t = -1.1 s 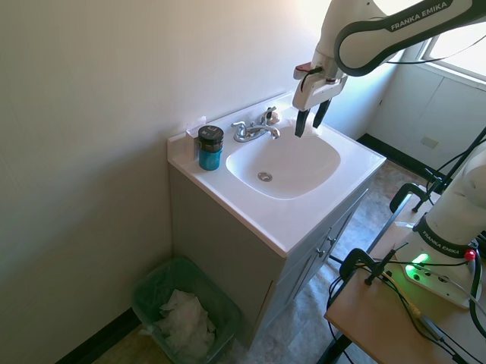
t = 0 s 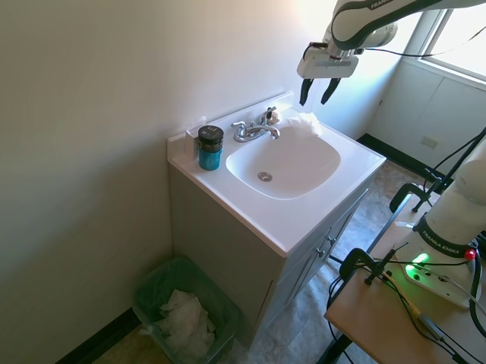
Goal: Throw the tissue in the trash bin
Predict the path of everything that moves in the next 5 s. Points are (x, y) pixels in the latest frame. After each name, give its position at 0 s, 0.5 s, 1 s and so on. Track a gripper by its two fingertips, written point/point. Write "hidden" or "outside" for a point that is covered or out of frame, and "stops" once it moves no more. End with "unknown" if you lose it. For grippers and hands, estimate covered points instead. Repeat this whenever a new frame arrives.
crumpled white tissue: (305, 124) (305, 124) (305, 124) (305, 124) (304, 124) (302, 124) (298, 113) (282, 77) (241, 96) (203, 148) (192, 196)
robot gripper with black fingers: (302, 105)/(322, 104) (303, 111)/(324, 110) (300, 118)/(320, 118) (296, 125)/(317, 125) (299, 127)/(313, 127) (303, 125)/(310, 125) (302, 115)/(306, 114) (286, 80)/(290, 80) (245, 98)/(250, 96) (208, 148)/(213, 145) (196, 195)/(200, 191)

